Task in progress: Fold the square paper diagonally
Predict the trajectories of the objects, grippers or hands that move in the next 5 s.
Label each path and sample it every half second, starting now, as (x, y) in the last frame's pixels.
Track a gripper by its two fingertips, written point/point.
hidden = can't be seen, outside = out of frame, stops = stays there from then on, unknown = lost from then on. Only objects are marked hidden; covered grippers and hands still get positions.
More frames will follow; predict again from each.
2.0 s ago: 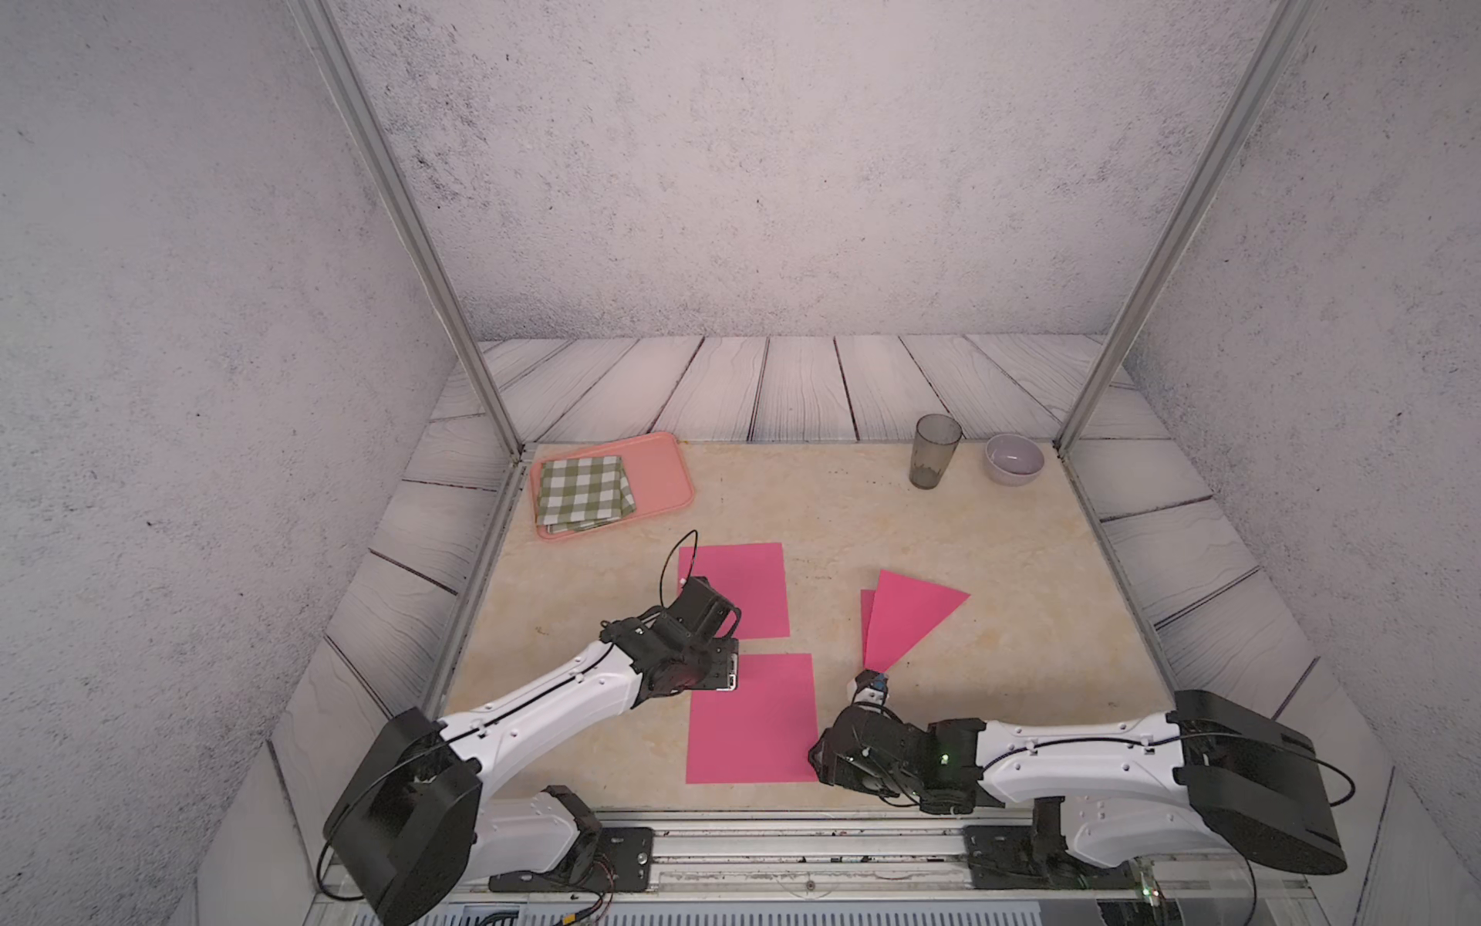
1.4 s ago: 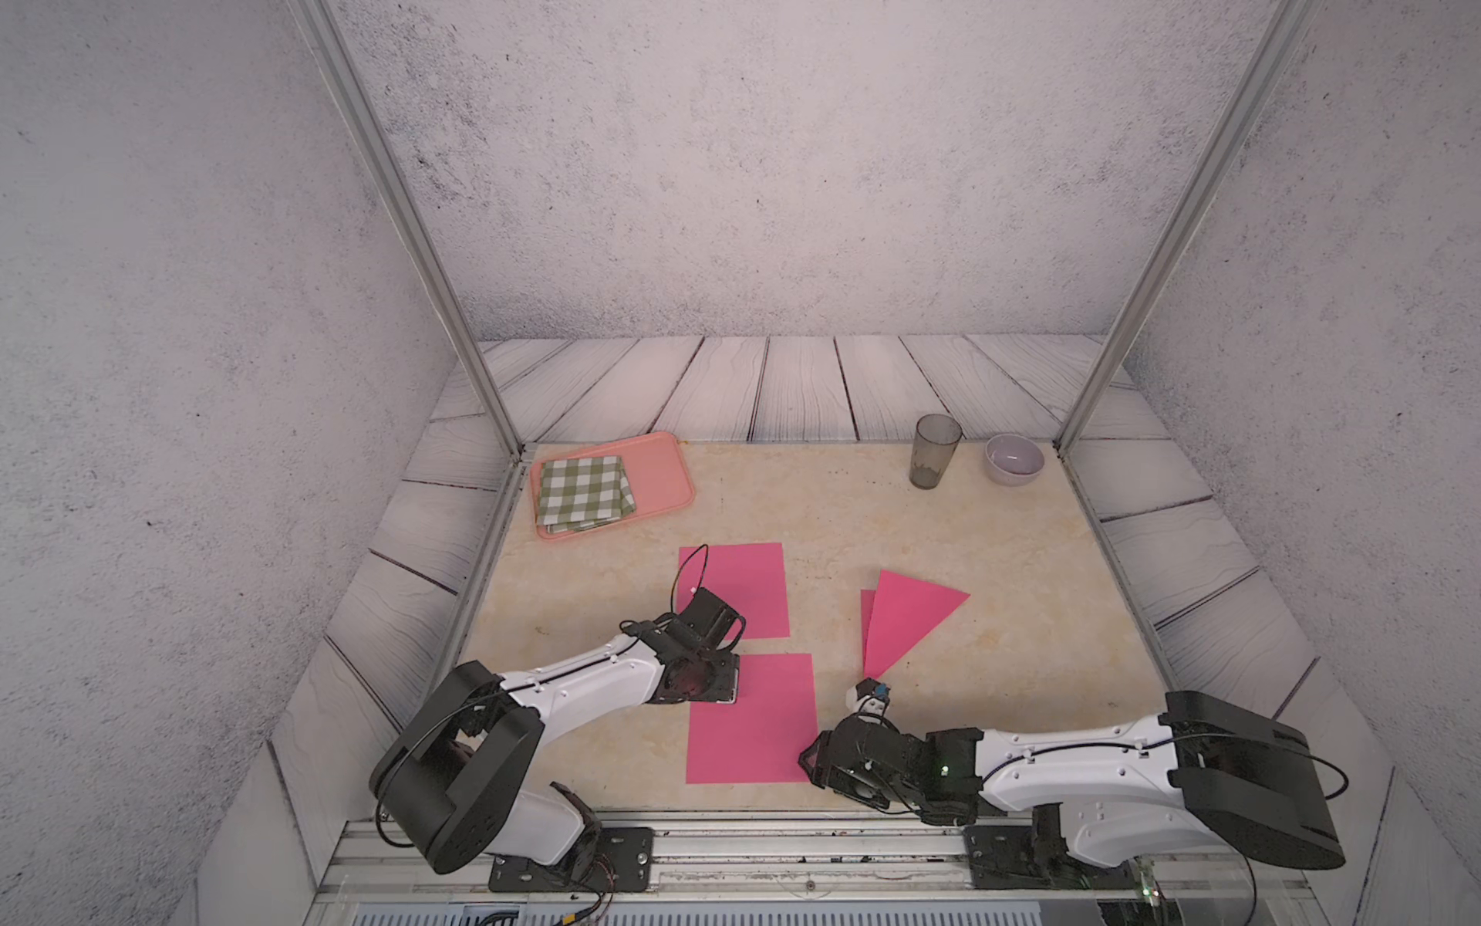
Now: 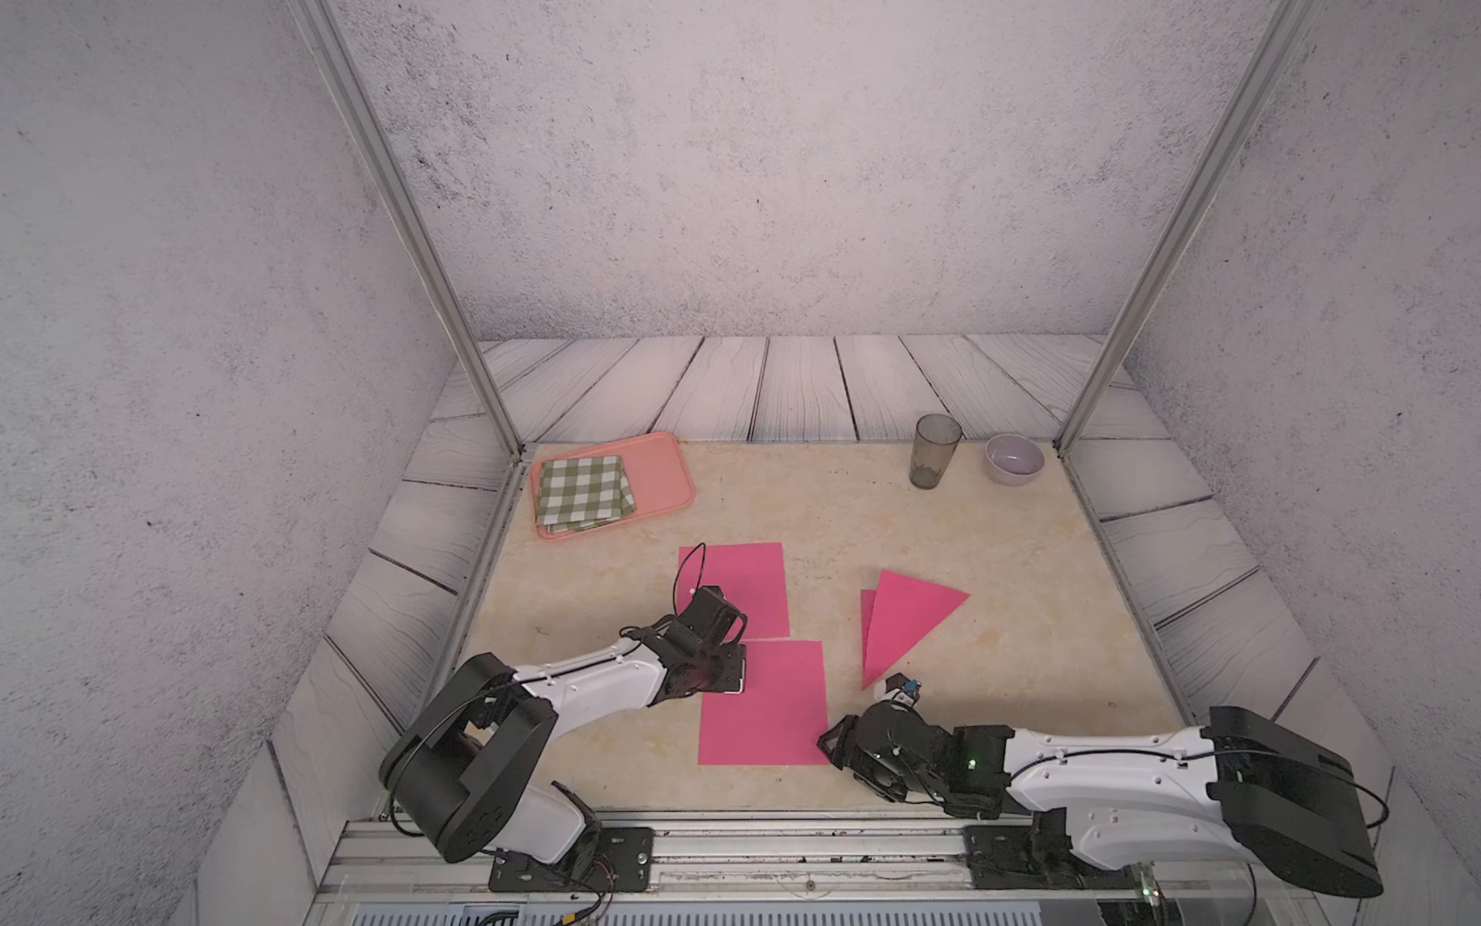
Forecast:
pink square paper: (764, 701) (761, 699) (762, 700) (764, 701) (759, 701) (757, 701) (762, 700) (769, 707) (779, 717) stops
robot's left gripper: (710, 670)/(744, 671) (710, 670)/(744, 671) (711, 671)/(744, 672) (711, 671)/(744, 672) (711, 671)/(744, 671) (714, 668)/(747, 669) (716, 667)/(748, 668) (717, 667)/(750, 668) (713, 685)/(753, 687) (742, 706)/(775, 711) (776, 723)/(811, 740)
robot's right gripper: (823, 741)/(852, 762) (791, 734)/(821, 752) (785, 713)/(812, 730) (801, 694)/(828, 707) (793, 705)/(814, 713) (791, 712)/(810, 719) (798, 709)/(816, 714) (803, 716)/(810, 718) (836, 725)/(836, 725) stops

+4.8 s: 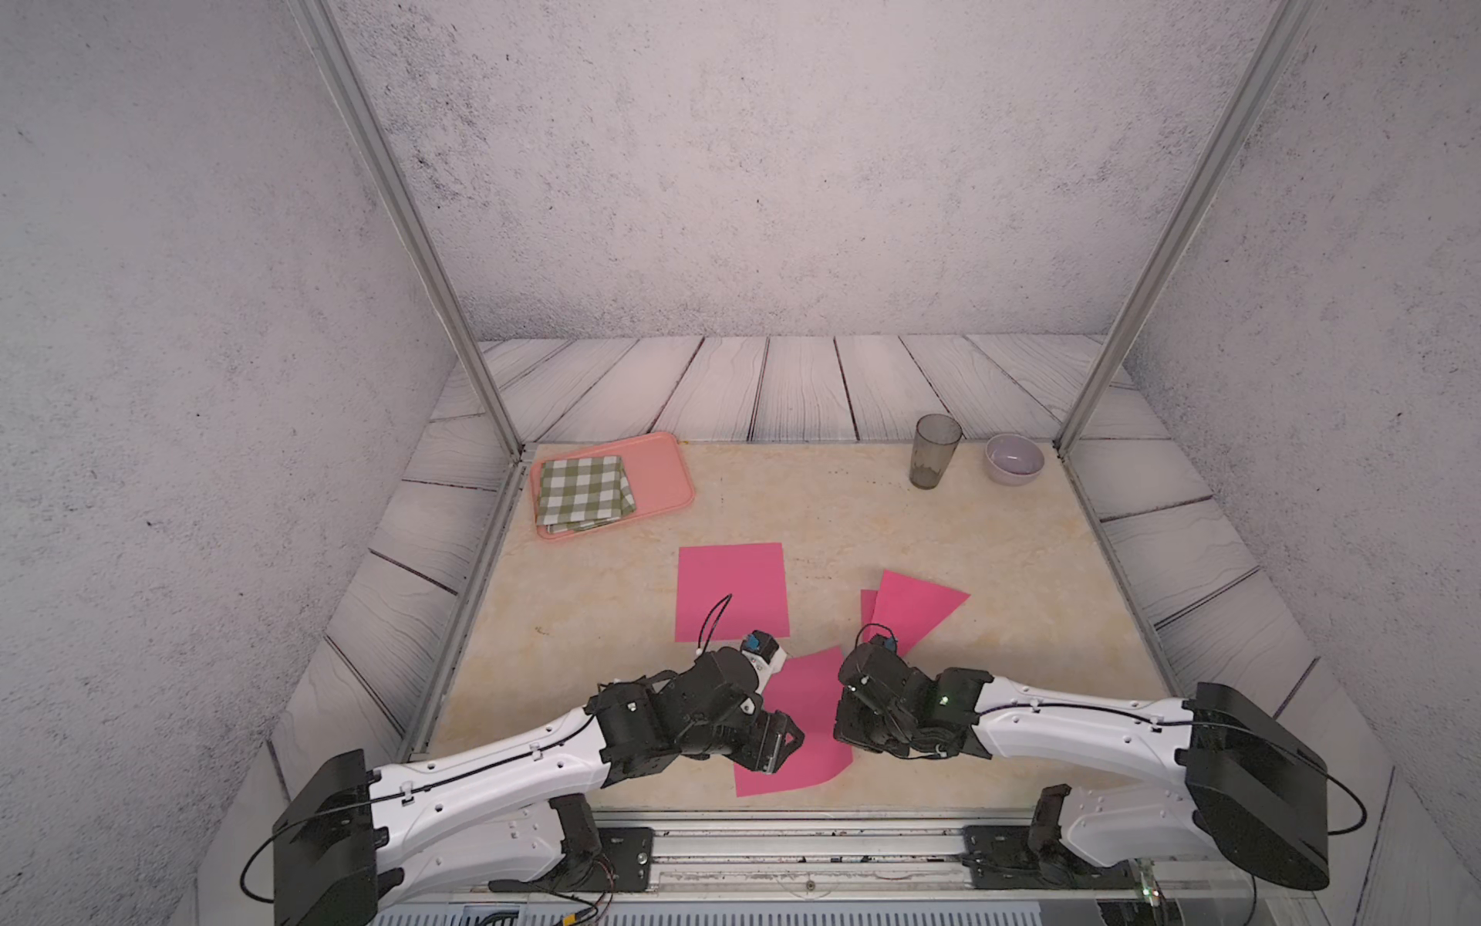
robot's left gripper: (767, 722)/(801, 737) (767, 734)/(802, 755) (745, 711)/(782, 729) (748, 731)/(785, 754) (786, 741)/(821, 771) (785, 738)/(818, 765) (787, 735)/(818, 759) (790, 735)/(825, 763) (792, 741)/(829, 772) (791, 737)/(825, 765) (794, 745)/(829, 777)

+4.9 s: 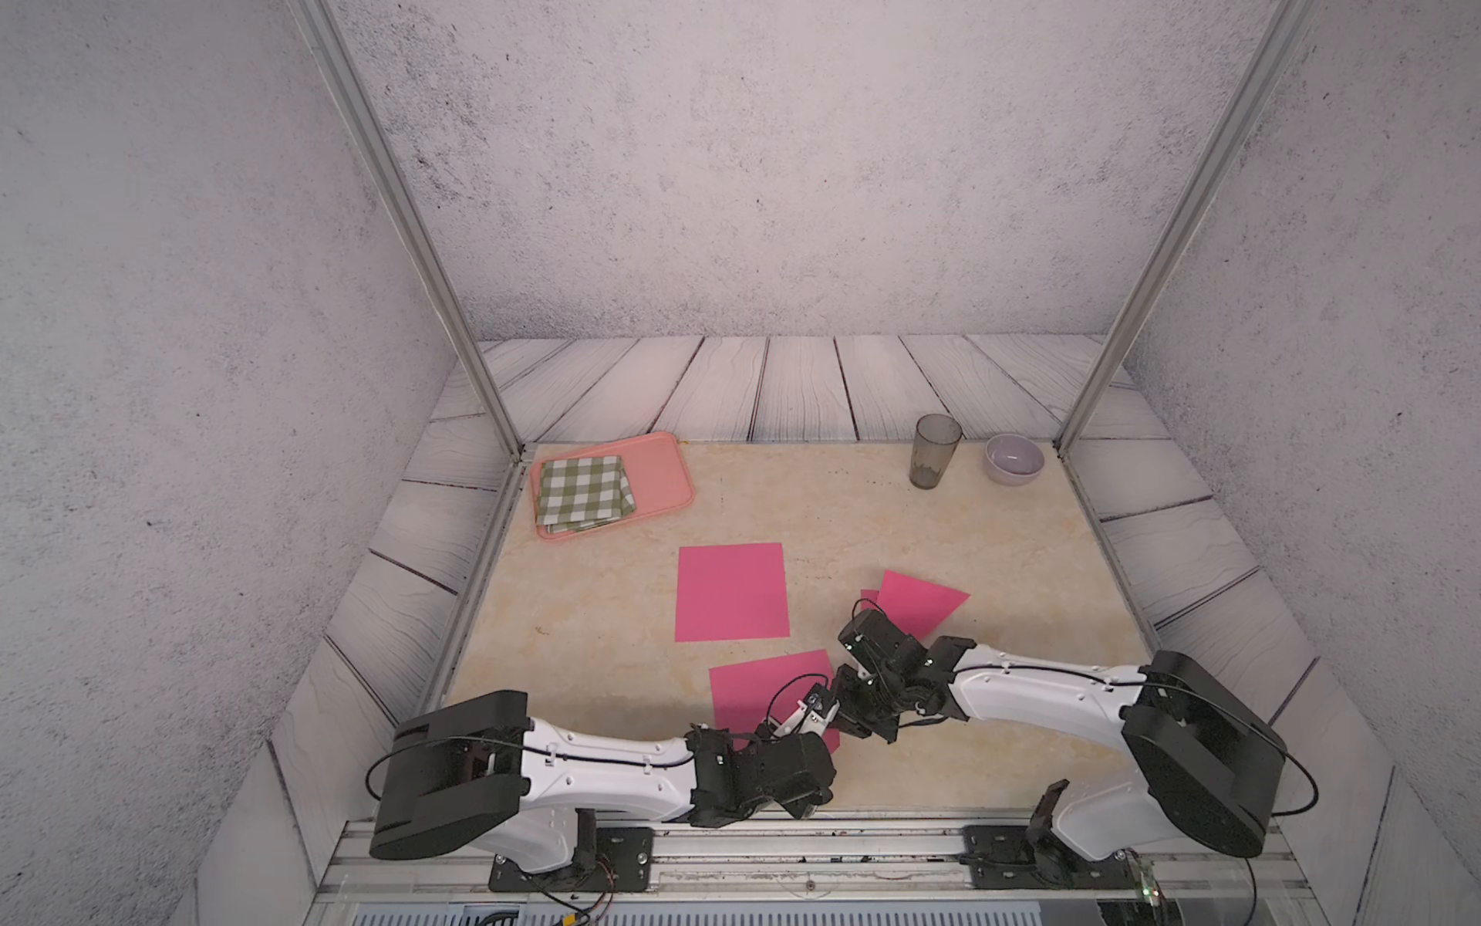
robot's left gripper: (795, 741)/(830, 771) (783, 747)/(816, 779) (784, 736)/(813, 760) (790, 742)/(805, 755) (799, 753)/(806, 760) (806, 770)/(811, 776) (791, 759)/(795, 765) (783, 751)/(788, 757) (782, 755)/(786, 761) (783, 749)/(787, 754) (767, 736)/(776, 746)
robot's right gripper: (826, 723)/(826, 723) (809, 704)/(810, 705) (813, 708)/(813, 709) (817, 713)/(818, 713) (811, 695)/(823, 703) (822, 655)/(829, 657) (784, 684)/(787, 684) (795, 688)/(795, 688) (788, 665)/(789, 665) (796, 675)/(796, 675) (808, 689)/(808, 689)

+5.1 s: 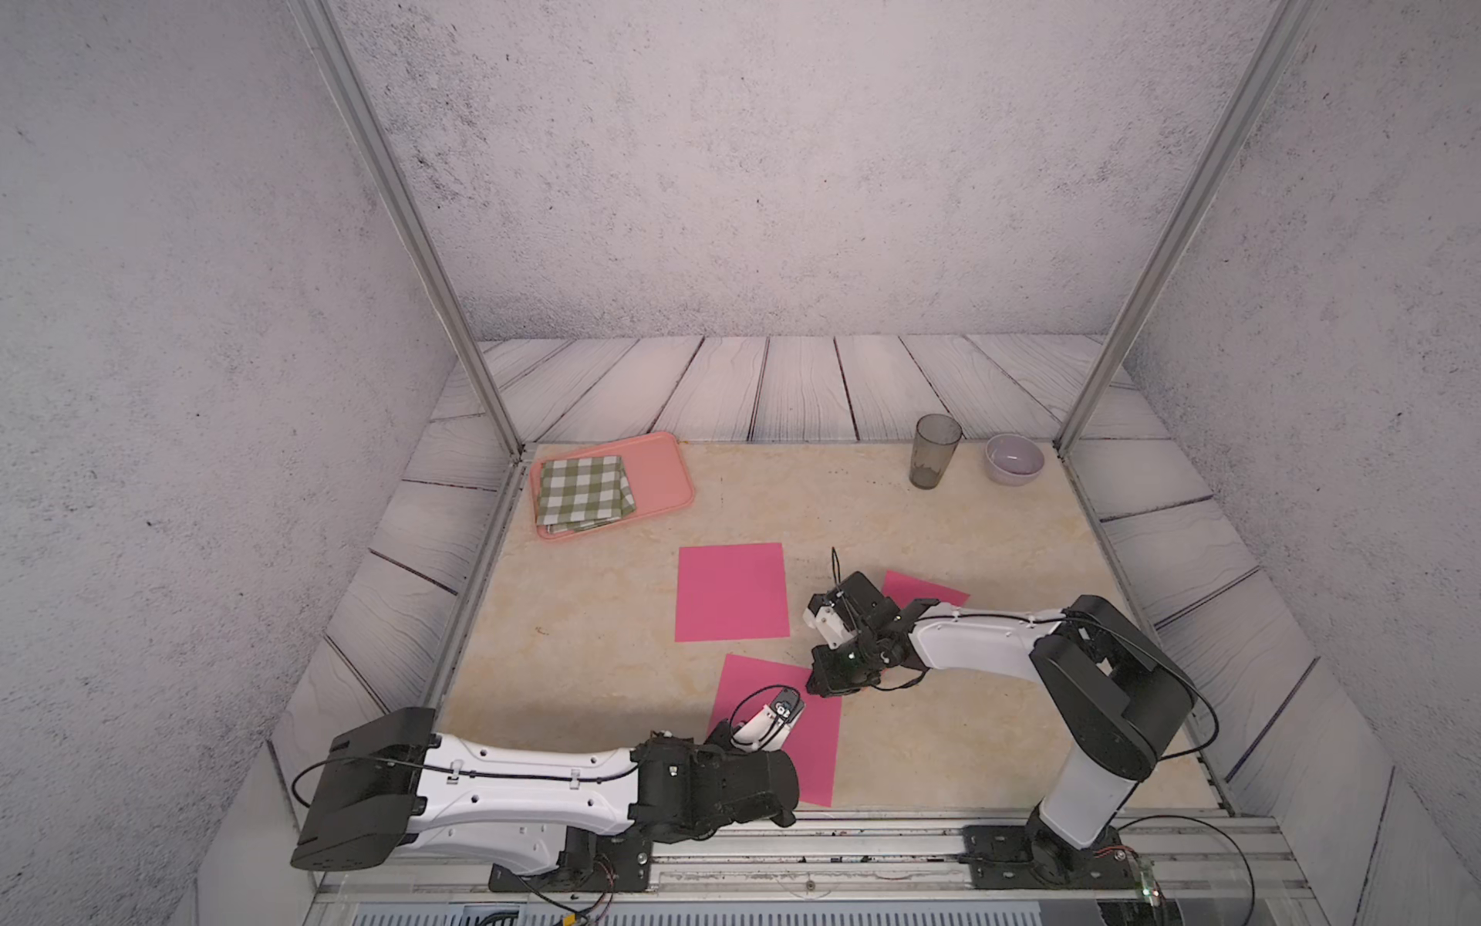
pink square paper: (773, 727) (775, 729) (775, 729) (773, 725) (780, 716) (787, 708) (786, 704) stops
robot's left gripper: (762, 733)/(775, 745) (724, 653)/(754, 664) (733, 686)/(757, 695) stops
robot's right gripper: (809, 689)/(809, 689) (831, 672)/(856, 674) (823, 756)/(852, 768) (798, 738)/(825, 757) (790, 716)/(815, 732) (835, 713)/(868, 730) (818, 715)/(846, 732) (812, 696)/(837, 714) (824, 685)/(852, 698) (846, 709)/(880, 723) (822, 718)/(855, 732)

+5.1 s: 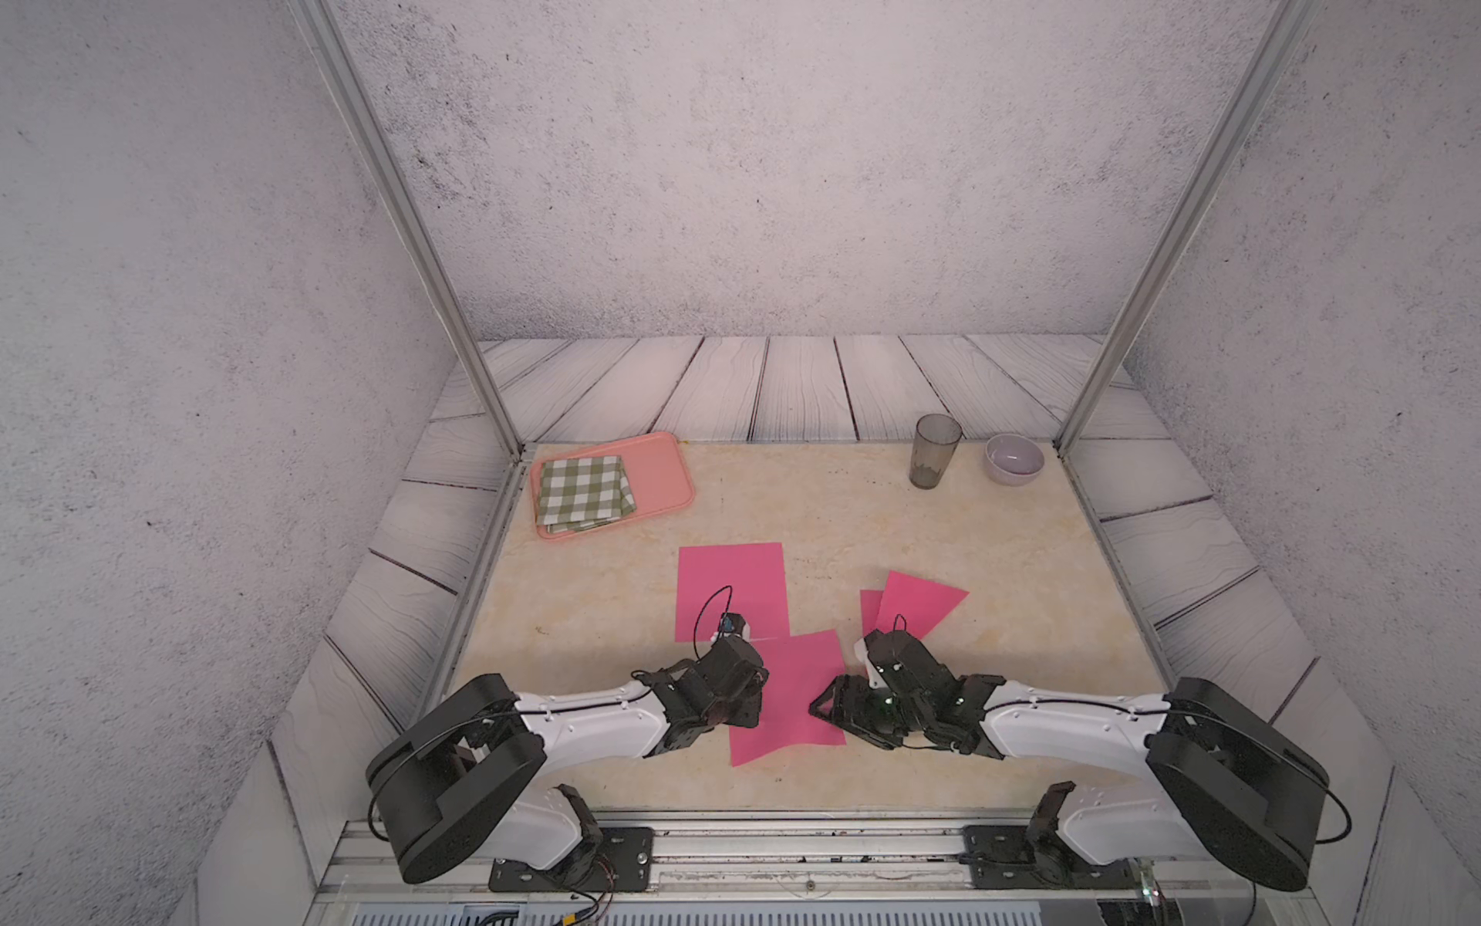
robot's left gripper: (737, 691)/(759, 694) (738, 692)/(759, 695) (738, 692)/(759, 695) (738, 692)/(759, 695) (723, 709)/(747, 713) (716, 713)/(744, 719) (771, 721)/(800, 736) (802, 733)/(833, 760) (814, 724)/(848, 751) stops
robot's right gripper: (815, 715)/(847, 730) (787, 695)/(810, 708) (828, 700)/(855, 709) (821, 701)/(838, 706) (846, 712)/(846, 712) (851, 718)/(851, 718) (853, 705)/(854, 706) stops

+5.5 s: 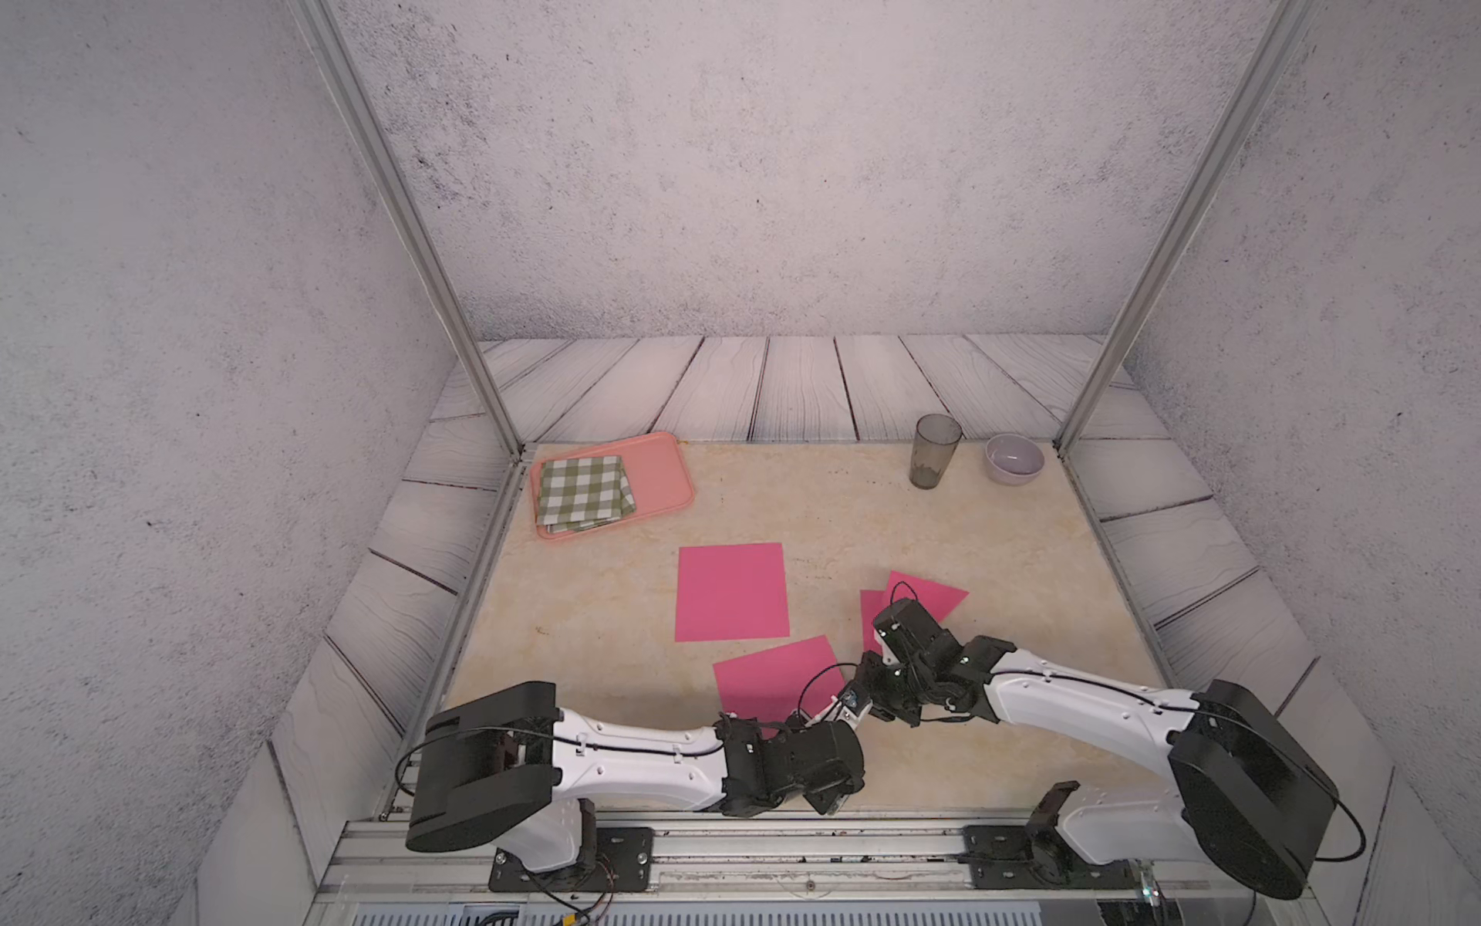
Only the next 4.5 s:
robot's left gripper: (821, 733)/(857, 768) (819, 733)/(854, 767) (811, 723)/(843, 751) (813, 728)/(835, 747) (817, 731)/(828, 741) (819, 734)/(822, 737) (826, 733)/(827, 734) (822, 744)/(823, 746) (808, 750)/(809, 752) (803, 744)/(804, 746)
robot's right gripper: (847, 701)/(847, 701) (842, 698)/(842, 698) (842, 696)/(842, 696) (842, 694)/(842, 694) (840, 692)/(841, 692) (840, 693)/(840, 693) (850, 682)/(858, 687) (854, 650)/(863, 653) (826, 660)/(827, 660) (832, 663)/(833, 663)

